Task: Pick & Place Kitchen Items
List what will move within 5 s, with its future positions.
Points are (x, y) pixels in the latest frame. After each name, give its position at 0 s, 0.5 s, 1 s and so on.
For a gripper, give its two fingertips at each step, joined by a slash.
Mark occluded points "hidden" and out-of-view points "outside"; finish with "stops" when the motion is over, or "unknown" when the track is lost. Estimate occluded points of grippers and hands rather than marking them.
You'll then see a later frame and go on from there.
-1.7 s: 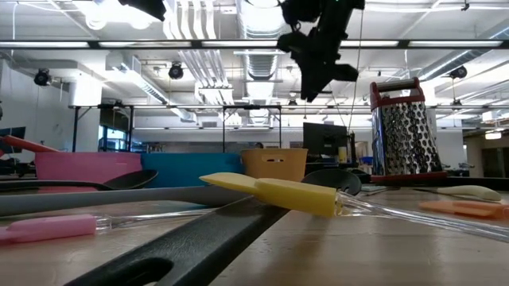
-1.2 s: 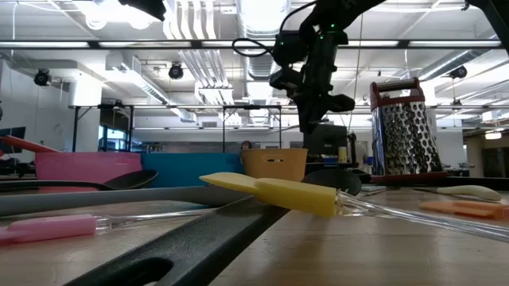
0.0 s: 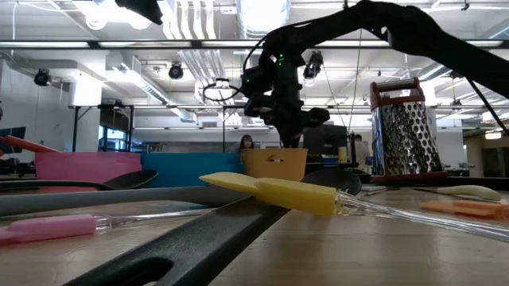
robot's left gripper: (160, 25)/(162, 19) (159, 35)/(160, 30) (159, 35)/(160, 30) (157, 36)/(159, 31) (158, 39)/(159, 34) (145, 51)/(148, 44) (116, 88)/(119, 83) (95, 111)/(99, 102) (81, 147)/(86, 146) (73, 177)/(79, 180) (72, 192)/(74, 196)
robot's right gripper: (290, 147)/(293, 148) (290, 149)/(296, 149) (289, 138)/(298, 138) (281, 93)/(289, 94) (293, 27)/(295, 29) outside outside outside stops

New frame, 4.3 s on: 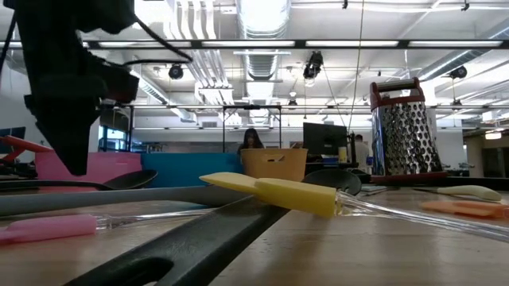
black serving spoon: (76, 183) (83, 183) (95, 169) (118, 116) (135, 38) (129, 56) (120, 72) (94, 90) (85, 111) (83, 130) hidden
robot's left gripper: (75, 167)/(80, 168) (72, 191)/(76, 196) (71, 184)/(71, 186) (129, 119)/(128, 116) (171, 27)/(171, 27) (154, 59)/(154, 61) (139, 79)/(139, 81) (115, 99)/(115, 101) (98, 127)/(98, 128) (96, 139)/(97, 139) (96, 150)/(97, 152)
robot's right gripper: outside outside outside outside outside (349, 41)/(350, 40) (353, 70)/(353, 70) (359, 48)/(359, 48) (357, 41)/(357, 41) stops

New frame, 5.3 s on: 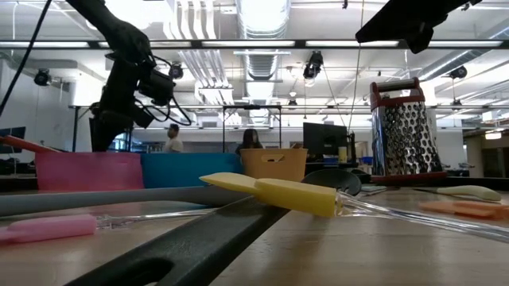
knife with cream handle: (459, 192) (459, 192) (459, 192) (459, 192) (459, 192) (459, 192) (459, 192) (459, 192) (459, 192) (456, 192) (463, 174)
robot's left gripper: (94, 146)/(97, 150) (171, 90)/(180, 85) (177, 14)/(174, 0) (188, 49)/(189, 41) (204, 78)/(205, 79) (204, 77)/(205, 78) (202, 80)/(203, 82) stops
robot's right gripper: (356, 40)/(356, 40) (355, 41)/(355, 41) (353, 37)/(353, 37) (352, 32)/(352, 32) (354, 38)/(354, 38) (391, 97)/(391, 97) (421, 149)/(421, 149) (429, 165)/(435, 165) (435, 175)/(454, 176) (460, 205)/(478, 208) (473, 206)/(479, 206)

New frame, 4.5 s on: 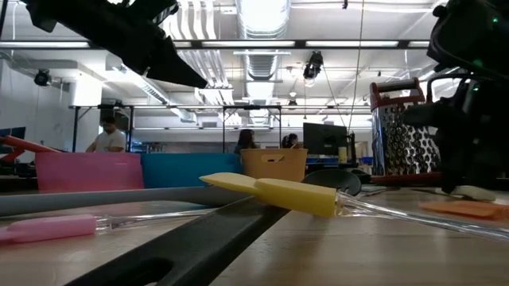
knife with cream handle: (456, 192) (463, 174) (471, 155) (440, 129) (382, 99) (344, 97) (319, 113) (301, 127) (295, 138) (289, 149) (285, 155)
robot's right gripper: (460, 205)/(478, 208) (473, 206)/(479, 206) (486, 171)/(491, 170) (424, 123)/(428, 123) (380, 96)/(383, 96) (332, 90)/(335, 90) (318, 113)/(321, 113) (306, 129)/(308, 129) (293, 144)/(296, 144) (291, 147)/(298, 147) (281, 112)/(295, 115)

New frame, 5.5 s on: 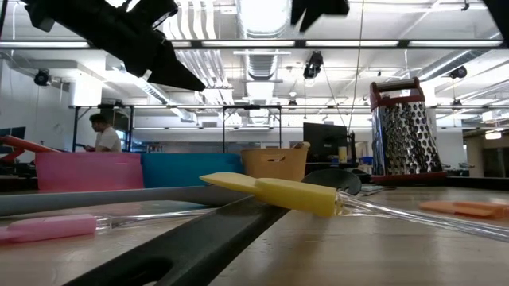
yellow spatula with clear handle: (344, 204) (344, 204) (344, 204) (344, 204) (344, 204) (345, 204) (371, 133) hidden (371, 10) (336, 6) (287, 2)
black slotted spoon: (232, 223) (232, 223) (232, 223) (232, 223) (232, 223) (232, 223) (247, 222) stops
robot's left gripper: (199, 83)/(201, 86) (198, 84)/(201, 87) (198, 85)/(200, 88) (196, 87)/(199, 90) (195, 92)/(196, 94) (193, 95)/(194, 97) (193, 95)/(194, 97) (195, 92)/(197, 93) (231, 47)/(223, 37) (268, 28)/(261, 16) outside
robot's right gripper: (295, 27)/(301, 32) outside outside outside/(411, 13) (447, 112)/(395, 112) (409, 261)/(376, 223) (425, 169)/(422, 168) outside outside outside outside

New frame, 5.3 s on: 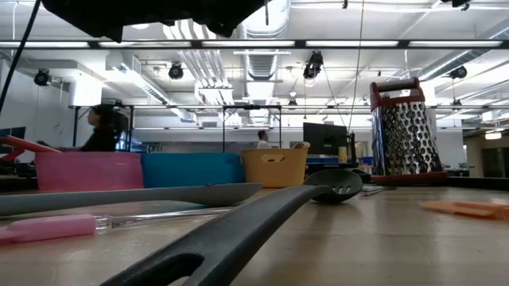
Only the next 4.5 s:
yellow spatula with clear handle: (266, 2) (261, 2) hidden hidden (199, 64) (201, 121) hidden hidden hidden hidden
robot's left gripper: outside outside outside (202, 7)/(203, 4) (193, 66)/(196, 65) (196, 136)/(199, 135) (184, 167)/(188, 167) (182, 175)/(185, 175) (180, 164)/(193, 161) (210, 120)/(220, 114)
robot's right gripper: outside outside outside outside (294, 12)/(308, 16) (318, 27)/(329, 30) (323, 30)/(334, 34) stops

